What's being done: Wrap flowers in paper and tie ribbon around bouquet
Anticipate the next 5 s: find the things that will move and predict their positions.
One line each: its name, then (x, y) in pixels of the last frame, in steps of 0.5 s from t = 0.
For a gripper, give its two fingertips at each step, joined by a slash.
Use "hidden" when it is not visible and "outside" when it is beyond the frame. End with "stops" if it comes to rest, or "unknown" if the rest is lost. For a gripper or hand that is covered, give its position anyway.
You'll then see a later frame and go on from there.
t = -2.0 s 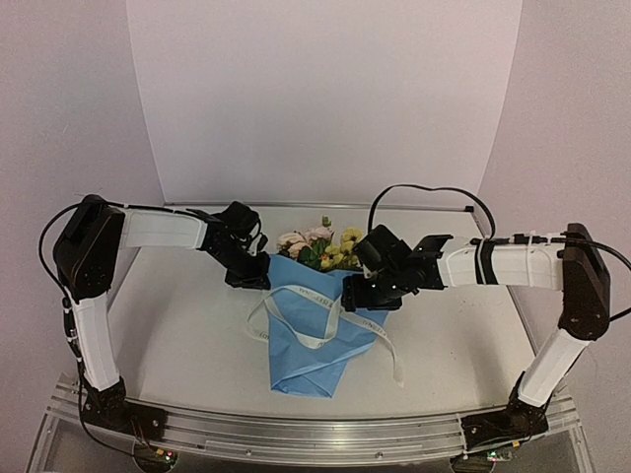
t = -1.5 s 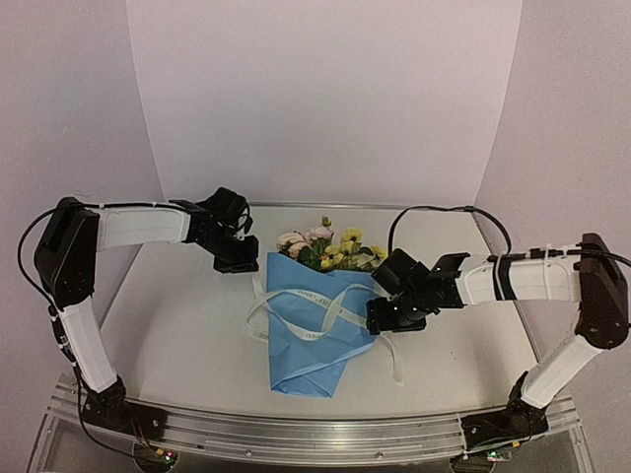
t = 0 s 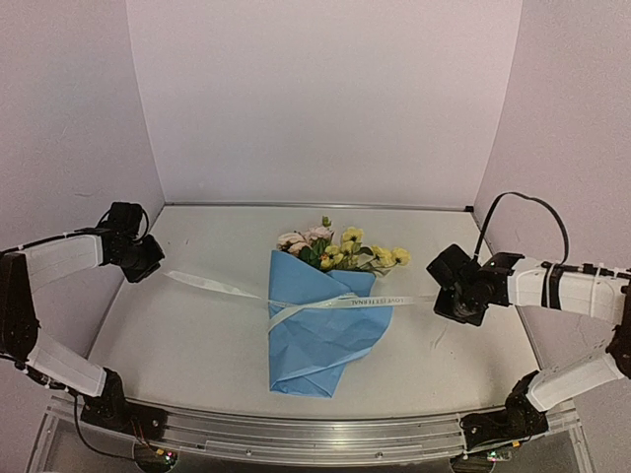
cream printed ribbon: (308, 303) (313, 305) (318, 308) (319, 308) (319, 308) (319, 309) (320, 310) (322, 311) (323, 311) (325, 312) (328, 313)
left gripper: (162, 268)/(160, 270) (176, 270)/(175, 272) (230, 243)/(228, 247) (282, 246)/(279, 250) (307, 258)/(303, 262) (324, 266)/(320, 270) (324, 270)/(320, 273) (323, 270)/(320, 273) (324, 270)/(321, 273) (327, 265)/(323, 269) (329, 261)/(326, 266)
right gripper: (435, 308)/(438, 312) (426, 318)/(432, 324) (388, 291)/(393, 298) (358, 289)/(364, 295) (355, 296)/(361, 301) (354, 302)/(359, 307) (358, 307)/(362, 310) (367, 309)/(370, 312) (365, 310)/(369, 313) (376, 312)/(380, 315) (386, 314)/(390, 317)

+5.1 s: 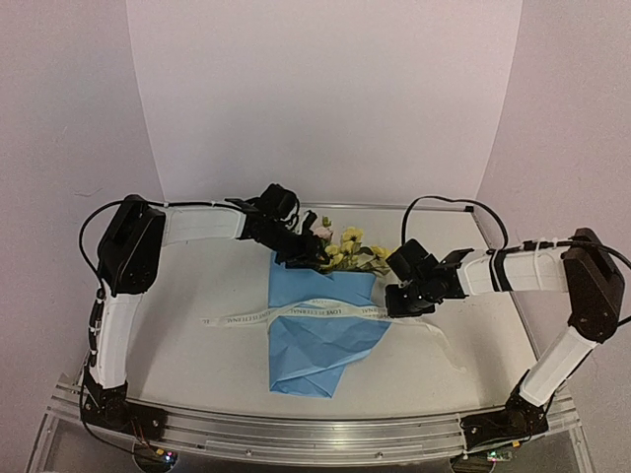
left gripper: (330, 260)/(326, 265) (358, 288)/(346, 292) (361, 293)/(348, 296) (358, 291)/(346, 295) (355, 290)/(343, 294) (352, 288)/(341, 292) (349, 287)/(339, 291) (346, 286)/(336, 289) (343, 284)/(334, 288) (339, 283)/(332, 286) (336, 281)/(329, 285)

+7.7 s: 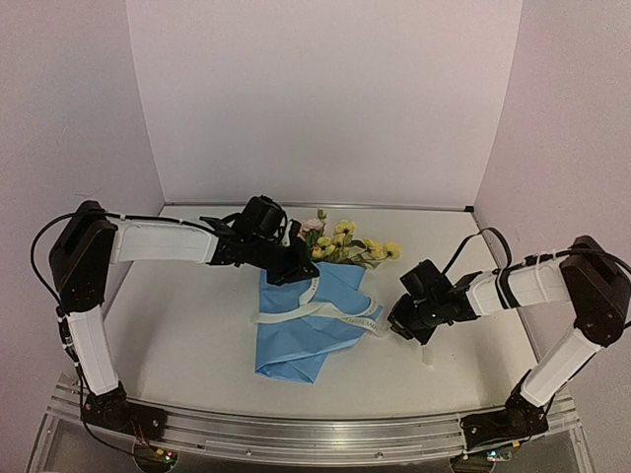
cream printed ribbon: (335, 314) (337, 316) (339, 318) (342, 319) (340, 319) (338, 318) (335, 316) (332, 314) (329, 313) (326, 312) (321, 312)
left gripper: (319, 274)/(317, 277) (336, 288)/(333, 292) (351, 302)/(348, 305) (340, 292)/(337, 296) (331, 287)/(328, 291) (323, 284)/(320, 287) (301, 279)/(298, 283) (276, 275)/(273, 279) (258, 277)/(255, 280) (241, 280)/(238, 283) (223, 290)/(221, 293)
right gripper: (389, 325)/(394, 331) (394, 323)/(403, 331) (397, 321)/(410, 330) (368, 302)/(384, 309) (369, 305)/(385, 312) (379, 314)/(392, 321) (387, 320)/(403, 328) (396, 325)/(413, 333) (406, 326)/(416, 331) (414, 323)/(418, 327) (415, 308)/(419, 312)

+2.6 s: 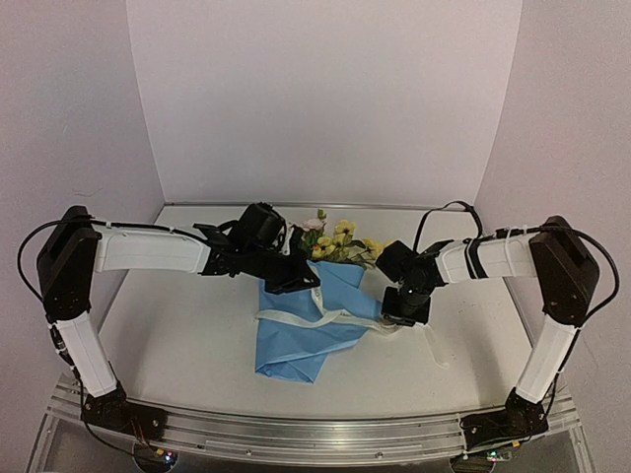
cream printed ribbon: (337, 318) (334, 316) (331, 314) (329, 313) (325, 312) (320, 311) (318, 307) (314, 300) (317, 299) (321, 299) (324, 299)
left gripper: (320, 283)/(317, 286) (294, 278)/(291, 281) (271, 276)/(268, 279) (254, 277)/(251, 280) (236, 282)/(234, 285) (220, 293)/(218, 296) (211, 298)/(209, 301) (195, 297)/(193, 300) (196, 294)/(194, 297) (200, 291)/(197, 294) (205, 289)/(202, 293)
right gripper: (382, 316)/(394, 323) (390, 322)/(405, 329) (398, 325)/(413, 332) (409, 326)/(416, 331) (414, 319)/(418, 323) (416, 305)/(420, 309) (425, 297)/(429, 301) (437, 285)/(441, 288) (424, 279)/(436, 284) (407, 273)/(428, 282) (377, 274)/(398, 279)

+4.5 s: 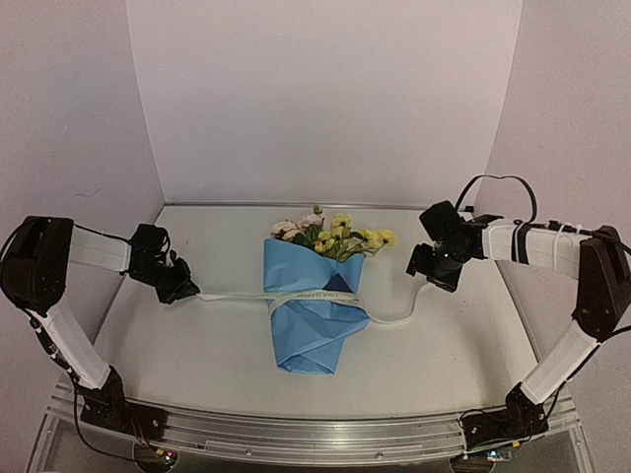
blue wrapping paper: (311, 304) (311, 304) (311, 304) (310, 301) (309, 298) (310, 299) (312, 301) (312, 301) (310, 298) (314, 286) (314, 287)
cream printed ribbon: (321, 299) (324, 299) (328, 299) (329, 293) (329, 286) (334, 295) (338, 305) (339, 305) (338, 301) (329, 292) (326, 302)
left gripper: (200, 291)/(197, 294) (205, 289)/(202, 293) (211, 289)/(208, 292) (219, 292)/(216, 295) (227, 297)/(224, 300) (231, 299)/(228, 302) (237, 298)/(234, 301) (245, 295)/(242, 299) (244, 297)/(241, 300) (223, 299)/(220, 302) (222, 292)/(219, 295)
right gripper: (407, 273)/(428, 282) (377, 274)/(398, 279) (342, 276)/(362, 277) (328, 266)/(343, 267) (322, 252)/(330, 254) (329, 256)/(344, 261) (338, 269)/(362, 274) (343, 282)/(368, 285) (341, 277)/(354, 280) (341, 253)/(345, 257) (354, 261)/(369, 274)

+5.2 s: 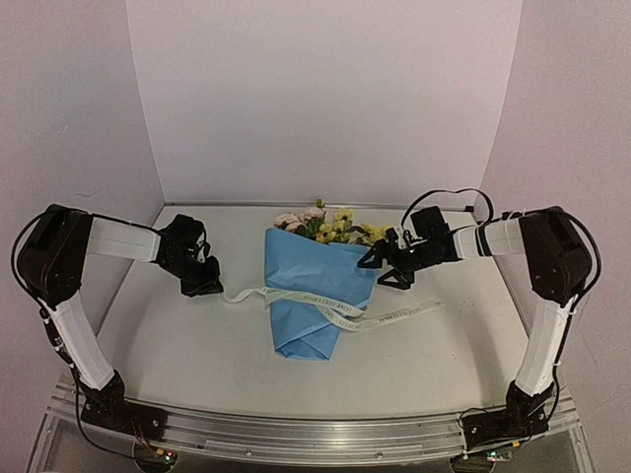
cream printed ribbon: (325, 306) (324, 305) (322, 305) (322, 305) (322, 305) (322, 305) (323, 305) (327, 301) (327, 289) (324, 283) (318, 288)
left gripper: (224, 290)/(221, 293) (223, 279)/(220, 282) (222, 269)/(219, 272) (222, 265)/(219, 268) (222, 262)/(219, 265) (223, 259)/(220, 262) (224, 257)/(221, 260) (224, 249)/(221, 252) (210, 251)/(208, 254) (185, 269)/(183, 272) (159, 286)/(156, 288)
right gripper: (358, 265)/(378, 282) (379, 284)/(398, 298) (397, 299)/(414, 312) (398, 302)/(415, 314) (401, 305)/(418, 316) (410, 305)/(428, 317) (422, 306)/(435, 315) (441, 293)/(446, 296) (456, 272)/(461, 275) (467, 274)/(471, 277) (480, 285)/(484, 287)

